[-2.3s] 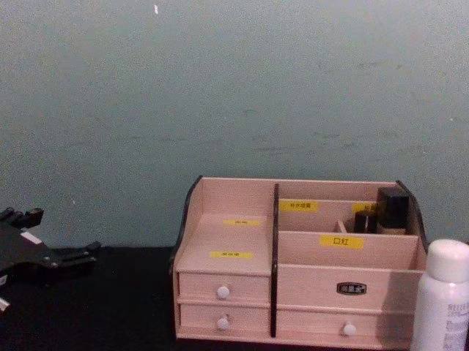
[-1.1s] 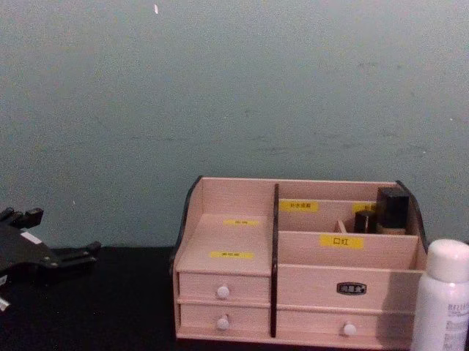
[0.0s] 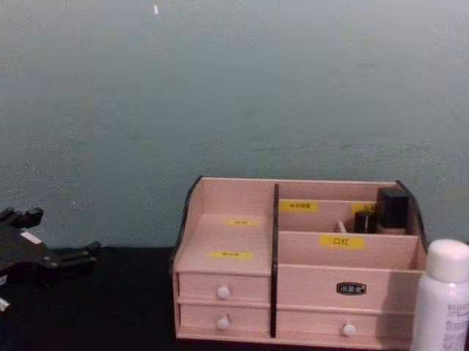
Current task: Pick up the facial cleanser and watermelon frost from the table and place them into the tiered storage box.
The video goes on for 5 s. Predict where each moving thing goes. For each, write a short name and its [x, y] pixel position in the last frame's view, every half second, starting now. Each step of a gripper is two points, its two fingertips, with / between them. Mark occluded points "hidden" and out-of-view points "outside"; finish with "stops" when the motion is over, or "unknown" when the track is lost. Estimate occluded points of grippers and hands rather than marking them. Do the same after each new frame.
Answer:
white spray bottle: [442, 324] [442, 324] [442, 324] [442, 324] [442, 324] [442, 324] [442, 324] [442, 324] [442, 323] [439, 316] [424, 255]
robot's right gripper: outside outside [466, 257]/outside [440, 295]/outside [427, 307]/outside [419, 313]/[465, 287] [415, 313]/[461, 287] [416, 313]/[462, 287] [424, 307]/[452, 290] [423, 304]/[450, 288] [415, 248]/[440, 234]

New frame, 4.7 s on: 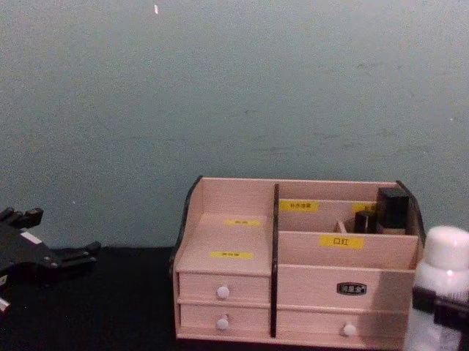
white spray bottle: [437, 312] [416, 217] [381, 190] [345, 162] [331, 169] [323, 185] [324, 201] [325, 210] [322, 211] stops
robot's right gripper: [420, 298]/[446, 281] [398, 198]/[424, 187] [352, 141]/[379, 132] [324, 145]/[351, 135] [311, 157]/[337, 147] [305, 173]/[331, 163] [308, 196]/[334, 185] [310, 202]/[336, 192] [305, 203]/[340, 189] [302, 204]/[345, 186] [328, 180]/[374, 163]

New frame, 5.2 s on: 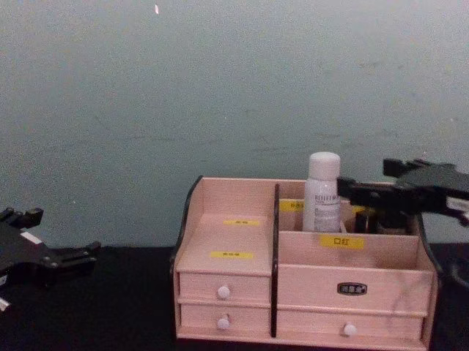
robot's right gripper: [344, 188]/[388, 168] [365, 247]/[403, 216] [370, 343]/[394, 291] outside/[391, 324] outside/[386, 345] outside/[384, 348] outside outside outside stops

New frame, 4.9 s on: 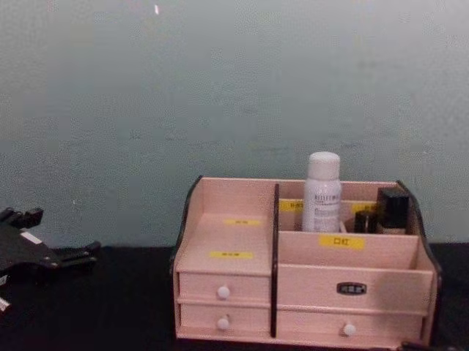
frosted cream jar with blue lid: hidden hidden hidden hidden [351, 350] [323, 304] [280, 247] [247, 221] [234, 216] stops
robot's right gripper: outside outside outside outside outside/[365, 335] [316, 306]/[338, 275] [269, 234]/[295, 209] [230, 208]/[257, 188] [220, 205]/[249, 189] stops

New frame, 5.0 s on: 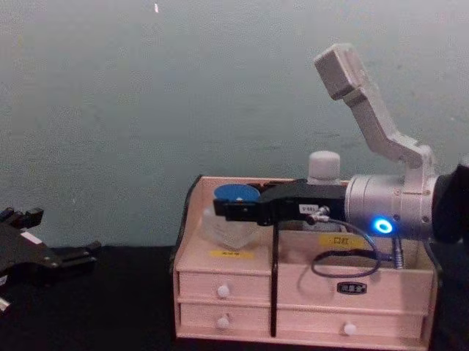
robot's right gripper: [220, 207]/[248, 192] [215, 210]/[254, 189] [222, 195]/[263, 174] [288, 204]/[328, 178] [425, 181]/outside [466, 207]/outside [453, 246]/outside stops

